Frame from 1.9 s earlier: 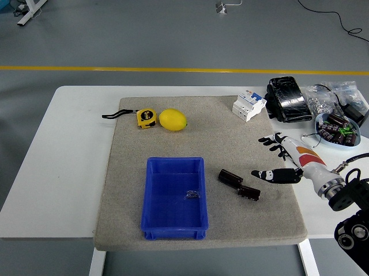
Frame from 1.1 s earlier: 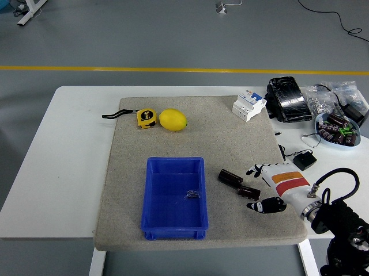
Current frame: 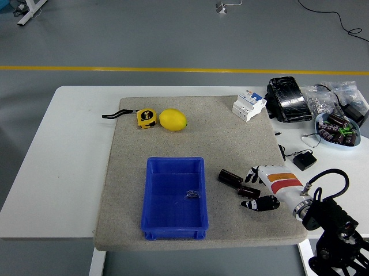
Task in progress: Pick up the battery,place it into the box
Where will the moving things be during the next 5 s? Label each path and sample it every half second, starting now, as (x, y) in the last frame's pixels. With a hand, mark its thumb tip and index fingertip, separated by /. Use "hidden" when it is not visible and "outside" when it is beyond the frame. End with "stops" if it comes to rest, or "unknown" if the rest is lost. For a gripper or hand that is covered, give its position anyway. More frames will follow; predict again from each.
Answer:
black cylindrical battery: (249, 193) (249, 194) (249, 192) (250, 191) (250, 189) (248, 185) (247, 180) (240, 168) (209, 170) (185, 182) (173, 194)
white and black robot hand: (242, 204)/(246, 182) (240, 205)/(245, 186) (240, 200)/(246, 184) (242, 197)/(246, 185) (242, 193)/(246, 183) (243, 190)/(246, 179) (243, 185)/(246, 174) (240, 177)/(240, 162) (207, 178)/(209, 163) (183, 190)/(184, 174) (171, 203)/(172, 176)

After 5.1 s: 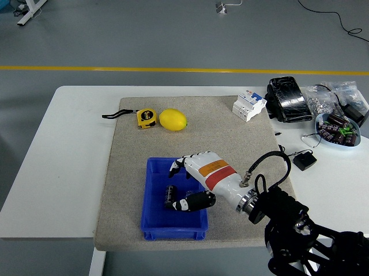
black cylindrical battery: (171, 197) (160, 190) (166, 191) (164, 191) (159, 190) (171, 191) (163, 191) (162, 190) (169, 191) (163, 191) (164, 191)
white and black robot hand: (170, 205)/(170, 176) (192, 182)/(195, 152) (220, 180)/(225, 155) (220, 189)/(224, 166) (220, 187)/(225, 166) (222, 187)/(227, 166) (222, 187)/(229, 168) (225, 184)/(230, 169) (226, 183)/(231, 170) (227, 181)/(231, 169) (232, 174)/(234, 159)

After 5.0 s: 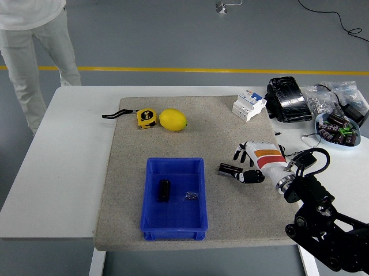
white and black robot hand: (232, 174)/(234, 159) (230, 178)/(232, 164) (225, 179)/(227, 167) (223, 181)/(224, 168) (226, 177)/(228, 165) (233, 174)/(232, 160) (230, 177)/(229, 163) (225, 184)/(226, 164) (222, 185)/(223, 166) (223, 182)/(226, 168) (225, 176)/(227, 165)

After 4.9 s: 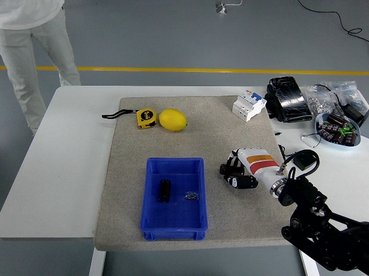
black cylindrical battery: (164, 191) (163, 191) (164, 191) (164, 191) (166, 191) (164, 191) (164, 190) (165, 186) (175, 189) (161, 186) (167, 187)
black cylindrical battery: (232, 170) (234, 169) (232, 163) (224, 159) (207, 160) (182, 175) (172, 192) (174, 216) (180, 215) stops
white and black robot hand: (225, 177)/(227, 165) (227, 175)/(228, 164) (224, 169)/(226, 157) (216, 166)/(217, 153) (199, 168)/(198, 154) (177, 186)/(173, 169) (170, 198)/(163, 177) (163, 199)/(157, 175) (169, 151)/(170, 128) (241, 98)/(244, 66) (323, 83)/(304, 80)

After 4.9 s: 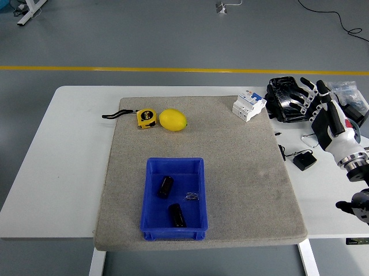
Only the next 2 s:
black cylindrical battery: (165, 187) (174, 189) (161, 186) (170, 188) (171, 189)
white and black robot hand: (319, 82)/(301, 79) (339, 86)/(318, 87) (343, 94)/(322, 96) (332, 101)/(313, 103) (325, 107)/(306, 110)

